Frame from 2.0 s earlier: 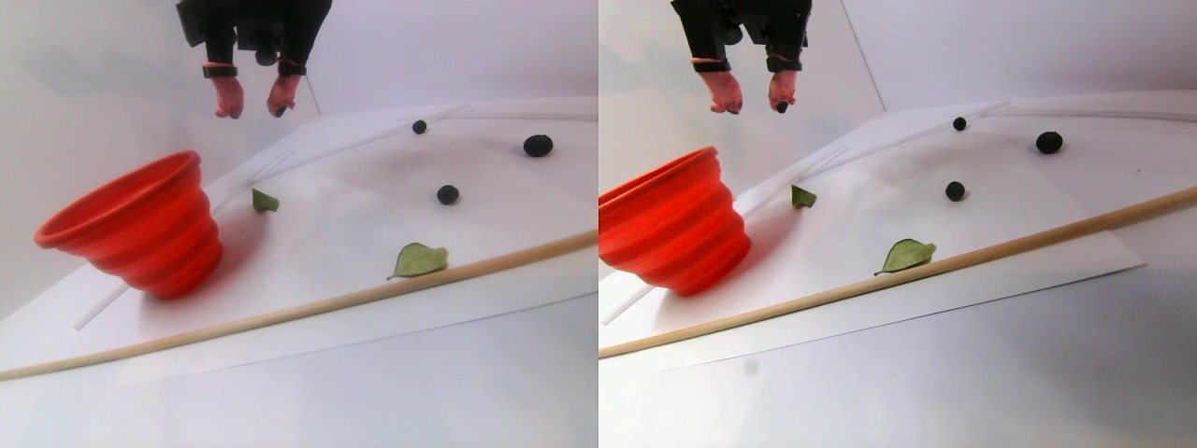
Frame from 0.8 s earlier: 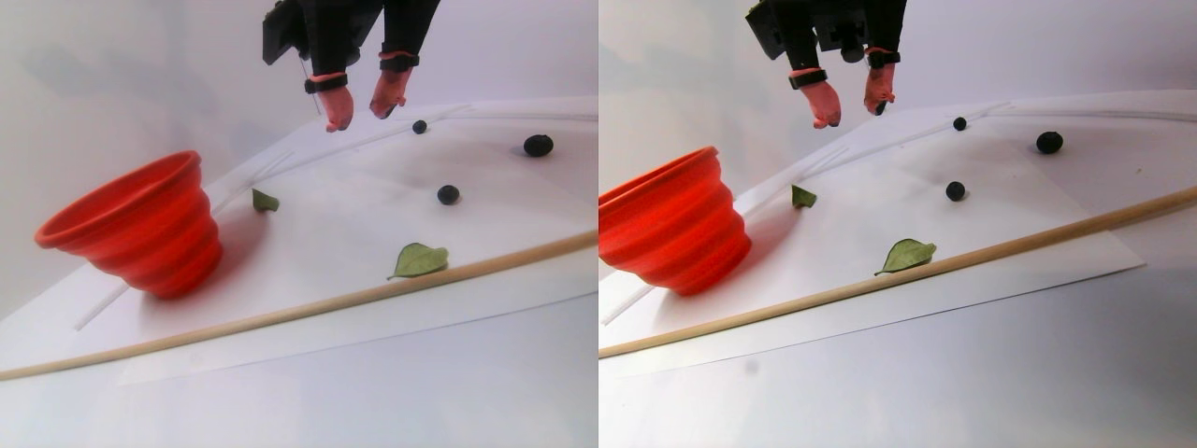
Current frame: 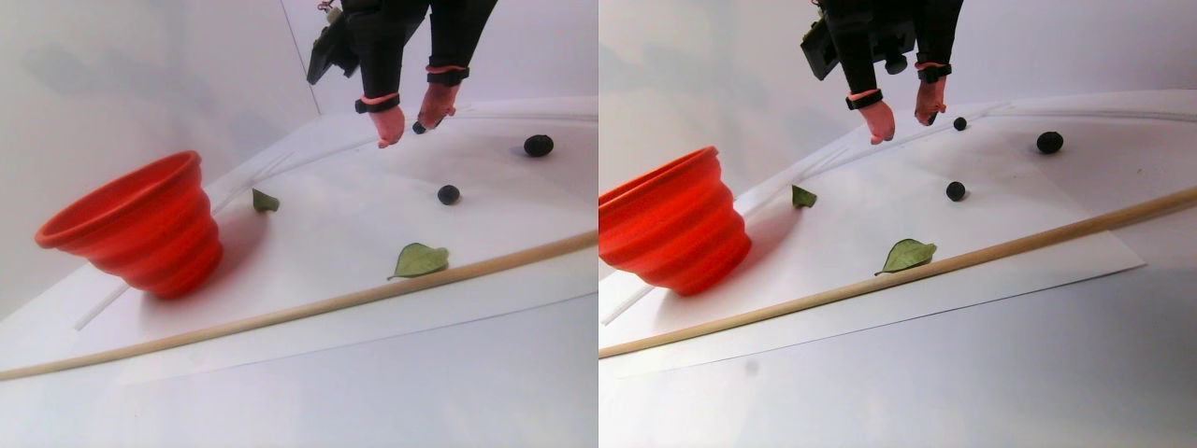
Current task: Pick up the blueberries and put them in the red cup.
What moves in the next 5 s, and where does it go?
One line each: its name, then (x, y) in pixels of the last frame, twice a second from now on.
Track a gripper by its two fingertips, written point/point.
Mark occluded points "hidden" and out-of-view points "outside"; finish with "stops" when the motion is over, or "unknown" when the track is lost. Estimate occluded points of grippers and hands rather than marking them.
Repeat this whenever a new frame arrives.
dark blueberry: (447, 194) (447, 194) (447, 194) (447, 194) (447, 194) (447, 194) (445, 194) (434, 189) (406, 170) (366, 151) (328, 130)
black gripper with pink fingertips: (393, 142)/(423, 129) (412, 164)/(445, 146) (421, 192)/(455, 174) (425, 197)/(459, 180) (427, 201)/(460, 184) (428, 208)/(462, 189) (428, 208)/(459, 190) (419, 201)/(447, 185) (391, 181)/(419, 168) (351, 161)/(379, 151) (313, 137)/(343, 132)

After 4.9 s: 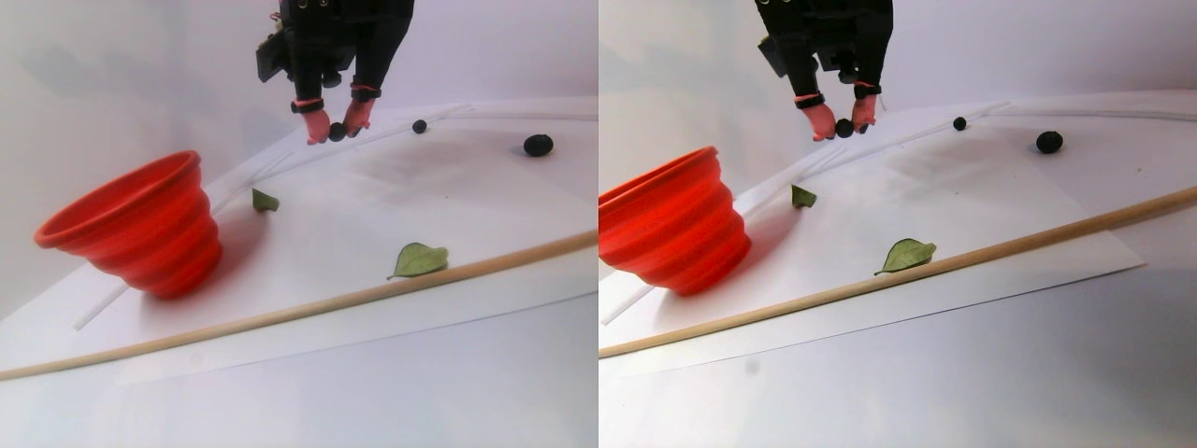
dark blueberry: (337, 133) (292, 118) (249, 101) (187, 83) (135, 83) (107, 108) (97, 129) hidden hidden hidden hidden
black gripper with pink fingertips: (322, 140)/(352, 134) (277, 125)/(307, 121) (234, 106)/(266, 106) (170, 88)/(207, 90) (115, 86)/(157, 92) (86, 111)/(131, 118) (85, 136)/(134, 142) (104, 146)/(164, 151) (154, 138)/(209, 142) (211, 126)/(259, 128) (269, 121)/(309, 118)

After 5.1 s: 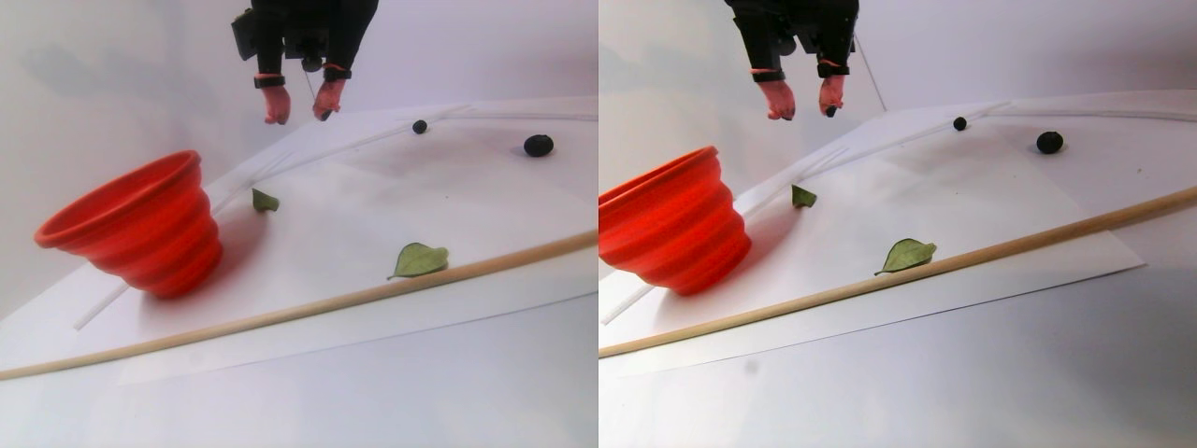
black gripper with pink fingertips: (281, 121)/(320, 118) (337, 105)/(374, 97) (365, 106)/(400, 97) (378, 116)/(412, 103) (389, 124)/(424, 113) (400, 129)/(432, 116) (408, 129)/(441, 116) (412, 131)/(443, 118) (407, 132)/(439, 121) stops

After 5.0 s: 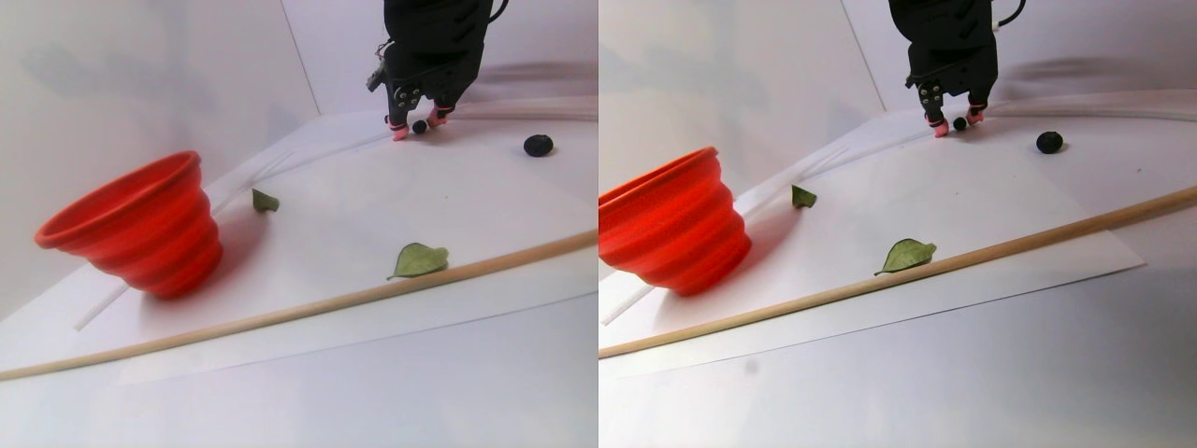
dark blueberry: (419, 127) (421, 127) (421, 127) (404, 121) (381, 110) (353, 99) (331, 87) (304, 70) (273, 56) (232, 52) (185, 50)
black gripper with pink fingertips: (402, 138)/(432, 127) (410, 136)/(432, 127) (410, 138)/(432, 127) (392, 128)/(415, 119) (370, 117)/(395, 108) (342, 105)/(367, 99) (317, 92)/(343, 88) (289, 77)/(317, 75) (258, 62)/(288, 62) (215, 58)/(249, 60) (167, 54)/(204, 62)

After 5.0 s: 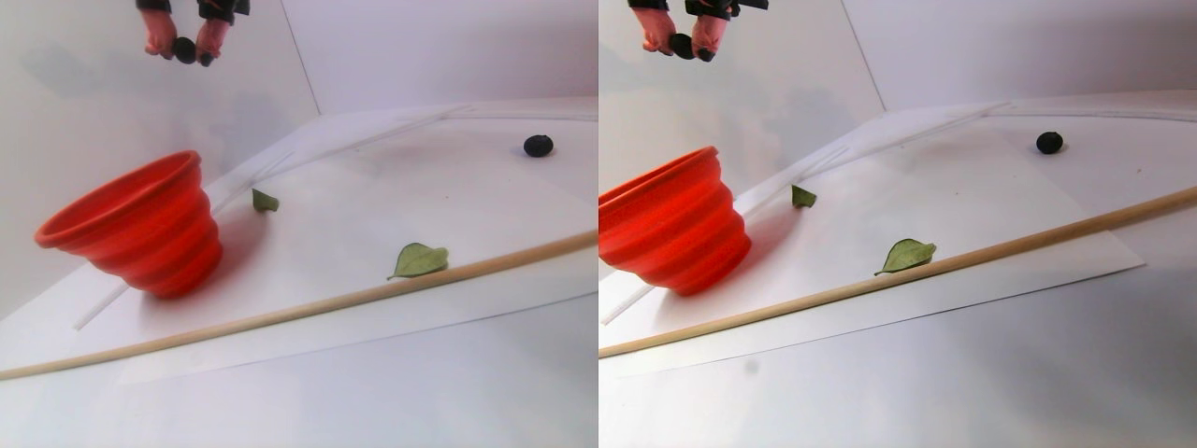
dark blueberry: (185, 50) (132, 56) (94, 85) (86, 123) (92, 151) hidden hidden hidden hidden hidden hidden
black gripper with pink fingertips: (167, 54)/(204, 62) (112, 59)/(154, 68) (73, 88)/(119, 98) (64, 123)/(111, 133) (71, 139)/(121, 148) (110, 146)/(165, 151) (153, 114)/(200, 118) (200, 99)/(249, 101) (254, 80)/(300, 78) (312, 65)/(359, 58) (367, 49)/(417, 36)

